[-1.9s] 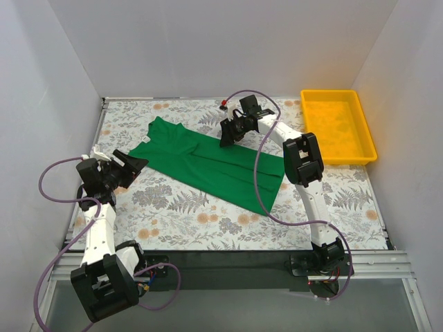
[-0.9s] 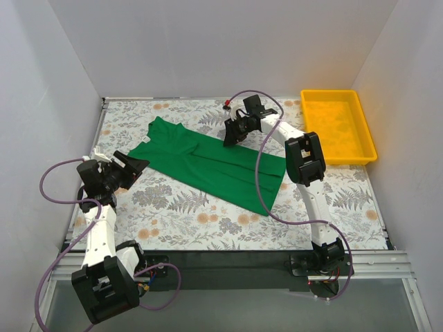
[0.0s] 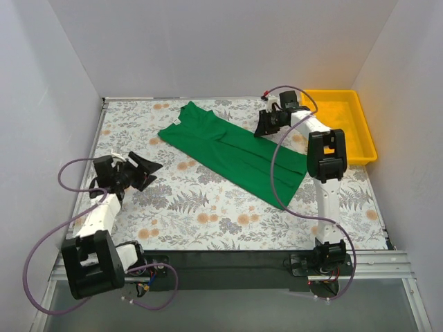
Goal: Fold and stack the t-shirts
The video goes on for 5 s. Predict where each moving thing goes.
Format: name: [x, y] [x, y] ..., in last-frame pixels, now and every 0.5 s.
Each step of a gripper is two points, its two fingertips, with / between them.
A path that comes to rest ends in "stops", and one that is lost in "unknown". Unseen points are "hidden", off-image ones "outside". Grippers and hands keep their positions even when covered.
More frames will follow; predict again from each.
green t-shirt: [235, 155] [235, 155] [235, 155] [213, 154] [205, 154] [205, 154] [201, 167] [200, 171] stops
robot's left gripper: [156, 176]/[162, 165] [181, 169]/[185, 159] [181, 149]/[181, 148] [134, 151]/[141, 141] [128, 162]/[141, 145] [137, 171]/[151, 156] [155, 172]/[167, 161] [211, 214]/[228, 219] [211, 224]/[225, 234] [216, 229]/[222, 234] [218, 229]/[219, 230]
robot's right gripper: [254, 136]/[257, 135] [263, 144]/[271, 136] [270, 147]/[279, 137] [246, 172]/[249, 160] [224, 208]/[224, 194] [221, 204]/[221, 204] [216, 229]/[211, 211] [279, 179]/[282, 156] [275, 200]/[271, 178] [271, 205]/[264, 182] [270, 217]/[262, 203]

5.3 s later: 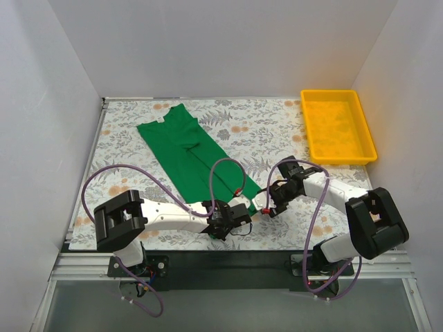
green t-shirt: [200, 171] [200, 171] [199, 172] [198, 169] [195, 163] [192, 158] stops
robot's left gripper: [217, 229]/[219, 230] [215, 231]/[217, 232] [223, 235]/[225, 237] [212, 214]/[214, 214] [190, 190]/[192, 190] [177, 173]/[179, 173] [175, 170]/[177, 170] [164, 167]/[178, 167] [163, 154]/[183, 154] [189, 192]/[204, 206] [189, 194]/[197, 202]
robot's right gripper: [267, 212]/[260, 201] [259, 201]/[258, 200] [264, 206]/[264, 206] [247, 181]/[247, 181] [224, 154]/[224, 154] [213, 144]/[213, 144] [211, 141]/[211, 141] [209, 143]/[211, 130] [237, 159]/[235, 142] [246, 173]/[238, 157] [240, 176]/[233, 162]

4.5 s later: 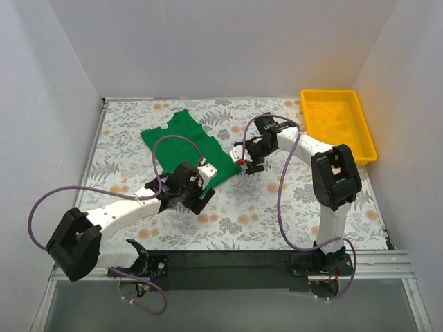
green t-shirt: [191, 156] [190, 156] [190, 155] [199, 157] [215, 166] [226, 168] [224, 160] [221, 156] [221, 156] [221, 156] [195, 153]
robot's left gripper: [189, 192]/[204, 206] [189, 194]/[197, 202] [189, 194]/[193, 199] [201, 205]/[202, 207] [221, 228]/[222, 231] [205, 177]/[207, 179] [192, 154]/[194, 156] [181, 140]/[196, 150] [173, 144]/[194, 141] [193, 188]/[204, 175] [195, 176]/[196, 175]
robot's right gripper: [246, 173]/[238, 157] [240, 176]/[233, 162] [234, 174]/[230, 167] [246, 186]/[246, 186] [275, 209]/[275, 209] [251, 150]/[251, 150] [234, 129]/[234, 129] [227, 126]/[234, 113] [237, 143]/[245, 134] [258, 159]/[264, 151] [267, 163]/[274, 154]

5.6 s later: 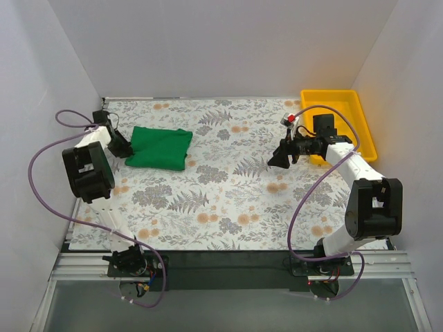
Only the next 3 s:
green t-shirt: [159, 148] [156, 147] [156, 147] [156, 147] [152, 146] [141, 144] [139, 143]
robot's left gripper: [130, 156]/[132, 154] [125, 127]/[127, 126] [180, 155]/[181, 155] [194, 156]/[195, 155] [178, 155]/[179, 154] [166, 145]/[167, 145] [130, 132]/[152, 124]
robot's right gripper: [267, 162]/[273, 154] [269, 167]/[274, 158] [273, 173]/[278, 165] [276, 175]/[281, 167] [276, 175]/[281, 167] [276, 175]/[281, 167] [292, 161]/[310, 145]

